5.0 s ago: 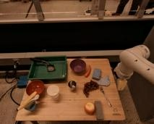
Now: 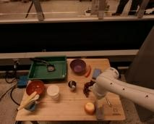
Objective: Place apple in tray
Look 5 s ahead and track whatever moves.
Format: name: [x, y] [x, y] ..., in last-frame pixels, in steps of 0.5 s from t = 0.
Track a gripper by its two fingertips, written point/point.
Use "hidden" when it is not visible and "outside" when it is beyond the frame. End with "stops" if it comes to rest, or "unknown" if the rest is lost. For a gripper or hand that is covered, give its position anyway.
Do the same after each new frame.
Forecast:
red-yellow apple: [90, 108] [90, 108] [90, 108] [90, 108] [90, 108] [90, 107] [89, 106] [89, 106] [89, 105] [89, 104] [89, 103]
robot's right gripper: [98, 107]/[89, 90] [97, 107]/[88, 90] [96, 108]/[87, 91] [96, 108]/[87, 92] [96, 109]/[87, 92] [94, 110]/[86, 94] [92, 112]/[84, 96] [93, 114]/[85, 98] [92, 114]/[86, 100] [91, 112]/[88, 104] [89, 104]/[89, 103]

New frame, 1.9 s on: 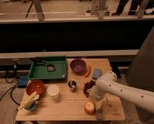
red-yellow apple: [90, 108] [90, 107] [89, 107] [89, 106] [89, 105] [89, 104] [89, 104] [87, 100] [85, 97] [83, 93] [80, 89]
robot's right gripper: [96, 109]/[87, 92] [94, 110]/[86, 93] [92, 112]/[85, 95] [92, 114]/[85, 97] [93, 115]/[85, 99] [91, 112]/[87, 104] [90, 105]/[89, 103] [88, 101]/[88, 100] [86, 95]/[85, 94] [82, 89]/[81, 88] [79, 87]/[79, 86]

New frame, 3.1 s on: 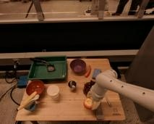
red-yellow apple: [89, 103] [87, 100] [84, 96] [82, 92] [80, 88] [78, 84] [76, 80] [73, 76] [71, 73] [69, 69] [67, 65]
robot's right gripper: [89, 104]/[89, 103] [87, 99]/[87, 98] [84, 94]/[84, 93] [82, 89]/[81, 88] [79, 86]/[78, 85] [77, 83]/[76, 82] [75, 80]/[75, 79] [73, 77]/[73, 76] [72, 72]/[71, 72] [70, 69]/[70, 68] [68, 65]/[67, 64]

